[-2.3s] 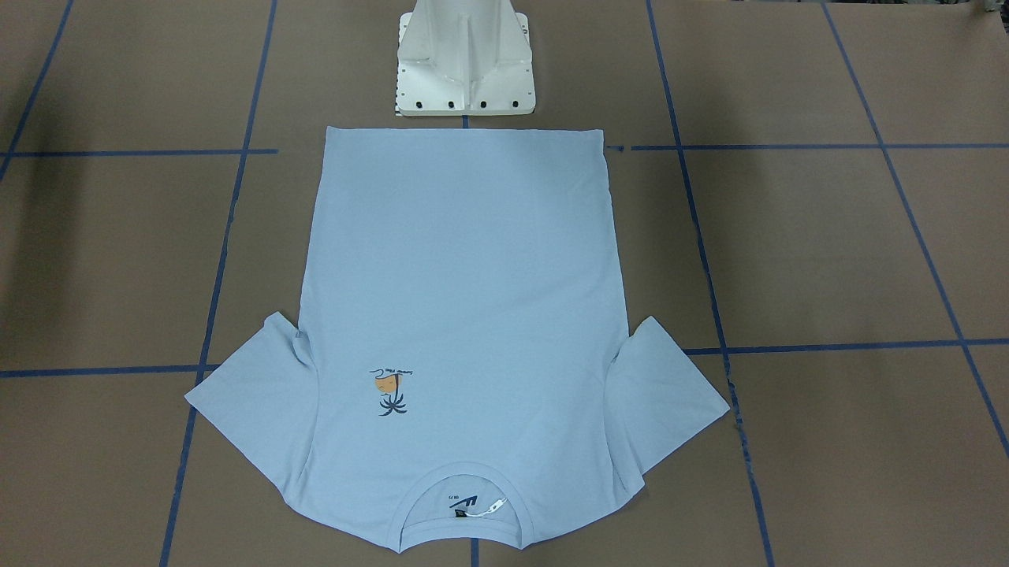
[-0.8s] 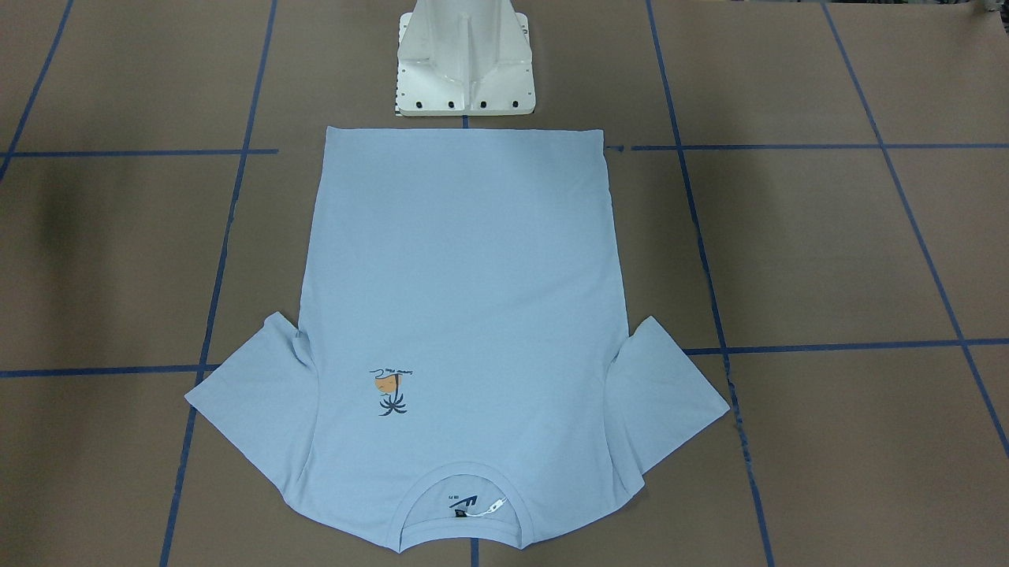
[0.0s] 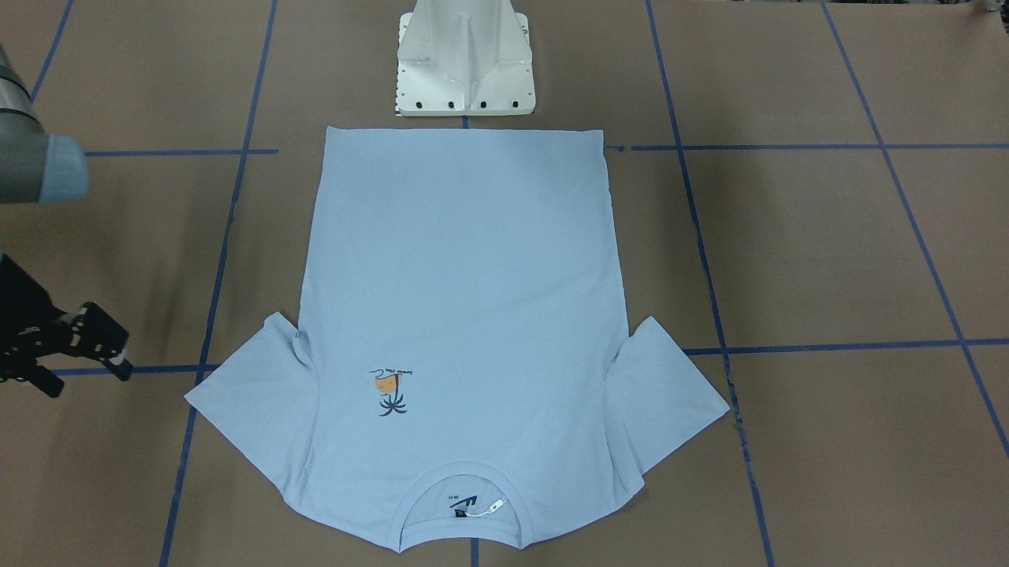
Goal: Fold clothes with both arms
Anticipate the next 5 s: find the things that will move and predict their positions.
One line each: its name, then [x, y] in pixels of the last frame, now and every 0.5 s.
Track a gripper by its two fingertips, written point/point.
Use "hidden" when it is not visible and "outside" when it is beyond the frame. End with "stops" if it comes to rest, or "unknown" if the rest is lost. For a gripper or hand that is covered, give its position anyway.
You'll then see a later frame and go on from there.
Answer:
robot's right gripper: [126, 374]/[60, 390] [208, 391]/[155, 400] [209, 399]/[165, 406] [208, 401]/[172, 407] [216, 399]/[183, 404] [216, 398]/[194, 402] [215, 396]/[214, 396] [286, 388]/[285, 388] [379, 394]/[378, 393] [407, 390]/[401, 390] [405, 395]/[346, 396]

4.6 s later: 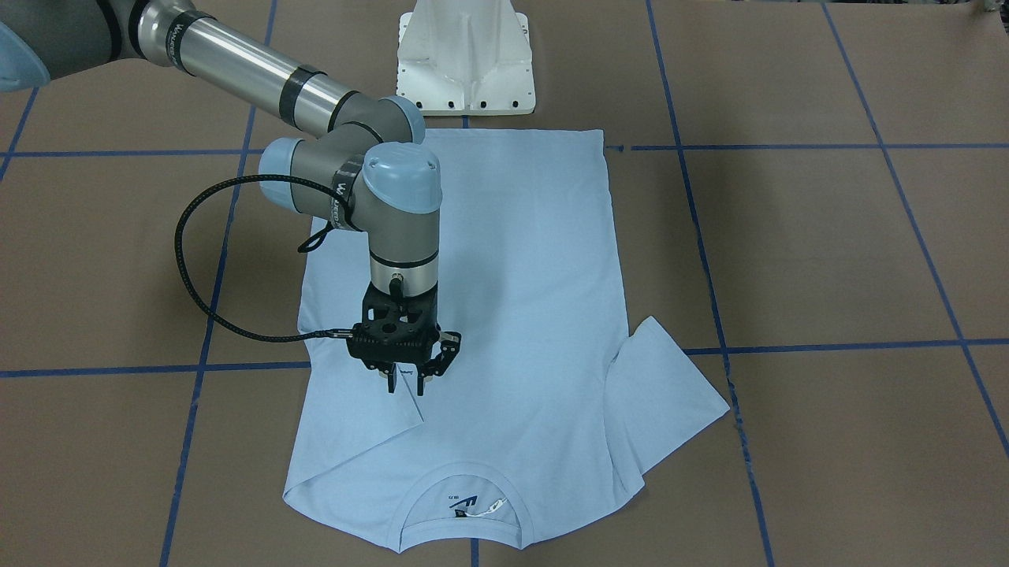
robot's left gripper: outside outside outside/[950, 304] [854, 373]/[814, 370] [742, 397]/[710, 397] [734, 407]/[703, 408] [737, 409]/[706, 409] [736, 409]/[708, 410] [729, 407]/[703, 407] [724, 406]/[704, 406] [705, 407]/[704, 407]
robot's right gripper: [417, 391]/[395, 389] [375, 393]/[300, 398] [152, 386]/[59, 408] outside outside stops

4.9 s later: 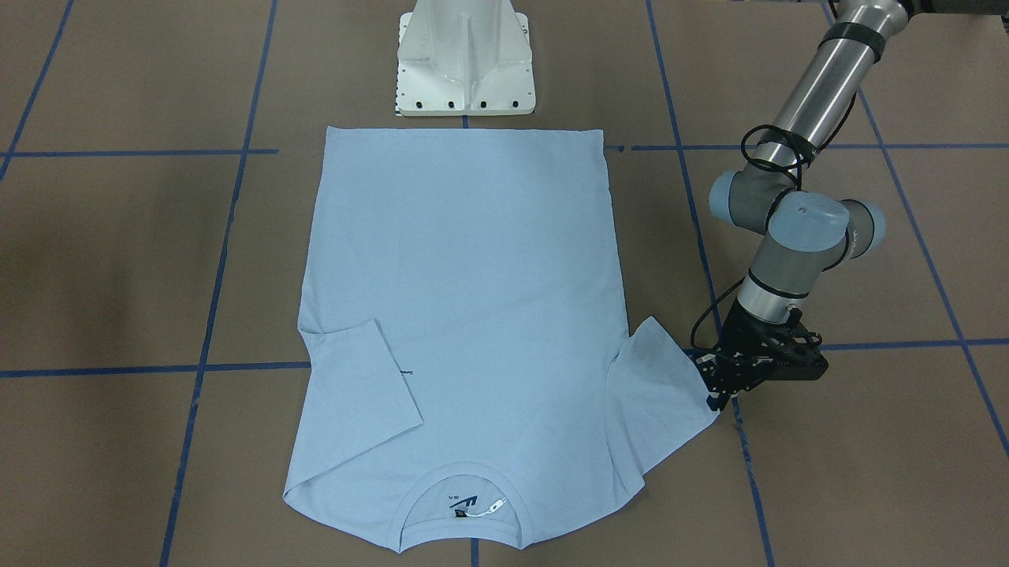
robot's left gripper: [708, 407]/[708, 407] [664, 399]/[663, 399] [591, 385]/[589, 385] [564, 389]/[562, 390] [562, 380]/[541, 383] [587, 330]/[528, 326] [598, 279]/[540, 268] [613, 194]/[562, 181] [593, 153]/[555, 149] [601, 144]/[569, 143] [607, 142]/[575, 142]
robot's right gripper: outside outside outside outside outside [38, 340]/outside [230, 251]/[158, 261] [342, 146]/[285, 148] [355, 105]/[305, 109] stops

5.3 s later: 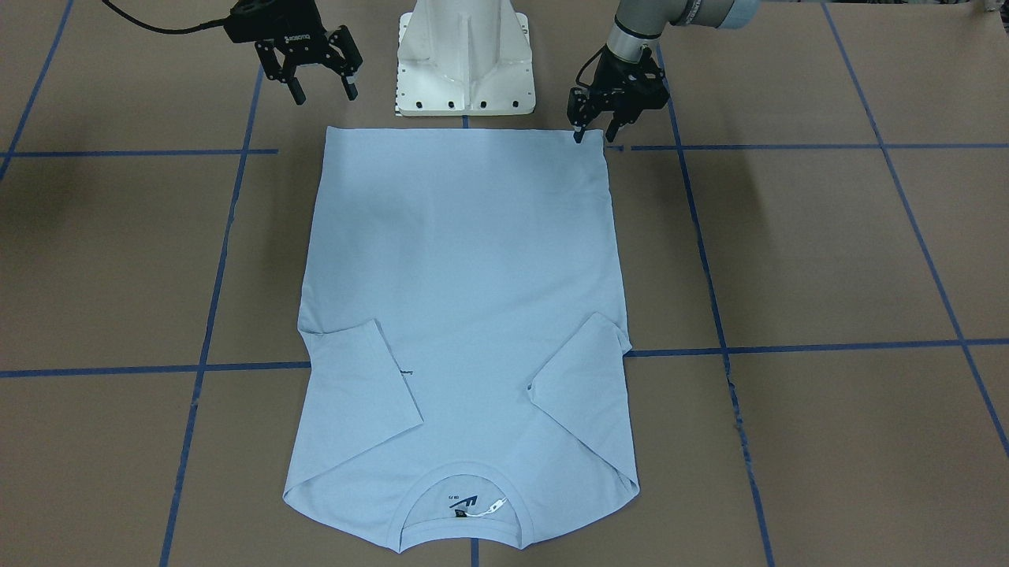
light blue T-shirt: [464, 340] [464, 340] [464, 340] [464, 340] [464, 340] [464, 340] [464, 340] [464, 340] [464, 340] [463, 335] [466, 304]
robot's left gripper: [606, 142]/[577, 142] [601, 143]/[580, 143] [594, 143]/[587, 143] [588, 141]/[587, 141] [582, 135]/[581, 135] [579, 131]/[578, 131] [578, 130]/[578, 130] [578, 129]/[577, 129] [578, 129]/[577, 129] [577, 127]/[576, 127] [575, 72]/[574, 72]
robot's right gripper: [352, 100]/[305, 105] [353, 100]/[305, 104] [353, 100]/[305, 105] [350, 109]/[311, 109] [339, 125]/[318, 123] [335, 130]/[311, 126] [347, 130]/[323, 126] [344, 135]/[321, 131] [339, 138]/[323, 135] [330, 139]/[329, 139] [316, 87]/[315, 87]

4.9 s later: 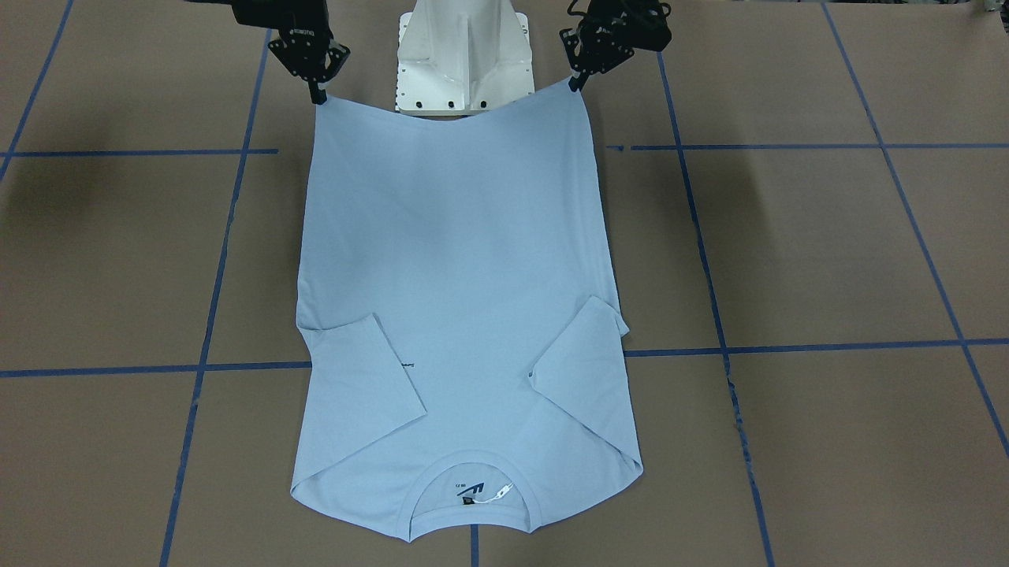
light blue T-shirt: [462, 318] [484, 233] [488, 255] [490, 275] [493, 292] [495, 309] stops
robot's left gripper: [574, 90]/[573, 90] outside [617, 75]/[617, 75] [674, 196]/[674, 196] [669, 301]/[668, 301] [658, 355]/[657, 355] [660, 368]/[655, 368] [676, 349]/[629, 345] [660, 257]/[608, 248] [633, 225]/[596, 222] [633, 225]/[600, 223]
robot's right gripper: [320, 102]/[319, 102] [314, 53]/[313, 53] [335, 104]/[334, 104] [333, 212]/[332, 211] [320, 301]/[318, 300] [334, 353]/[333, 353] [330, 363]/[328, 362] [355, 370]/[308, 360] [363, 365]/[301, 356] stops

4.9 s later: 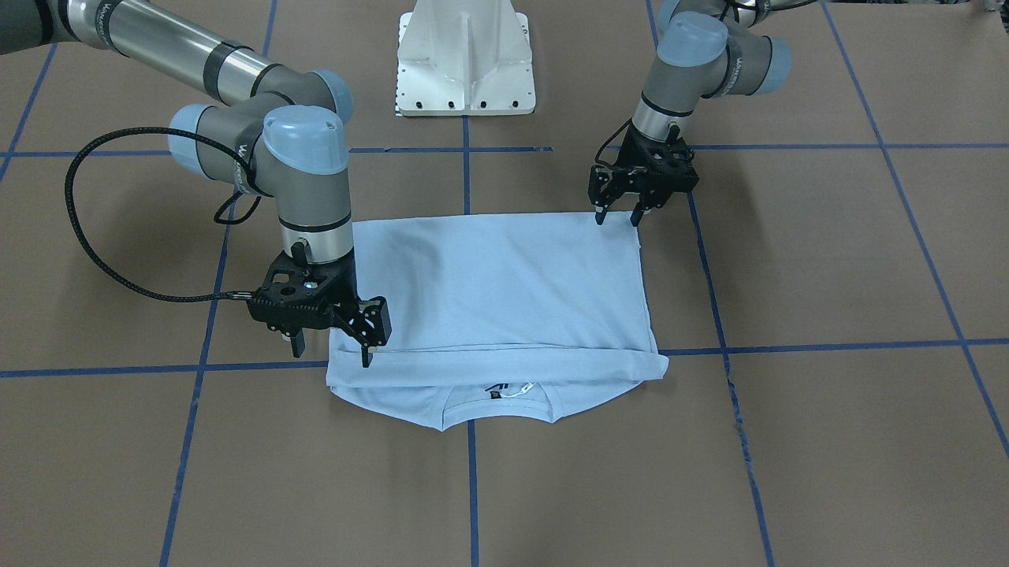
light blue T-shirt: [495, 312] [495, 312] [495, 312] [502, 316] [514, 323] [538, 340] [584, 375] [629, 411] stops
robot's left gripper: [632, 225]/[599, 223] [643, 225]/[610, 224] [637, 225]/[610, 224] [629, 224]/[612, 224] [631, 231]/[631, 231] [713, 305]/[712, 305] [766, 441]/[765, 441] [815, 500]/[811, 500] [816, 463]/[757, 450] [817, 447]/[748, 432] [814, 446]/[746, 431]
robot's right gripper: [365, 364]/[303, 355] [365, 364]/[303, 355] [364, 363]/[302, 355] [364, 364]/[302, 355] [365, 363]/[302, 354] [366, 363]/[303, 354] [370, 360]/[307, 352] [394, 345]/[333, 337] [477, 354]/[422, 342] [515, 373]/[465, 361] [512, 373]/[469, 362]

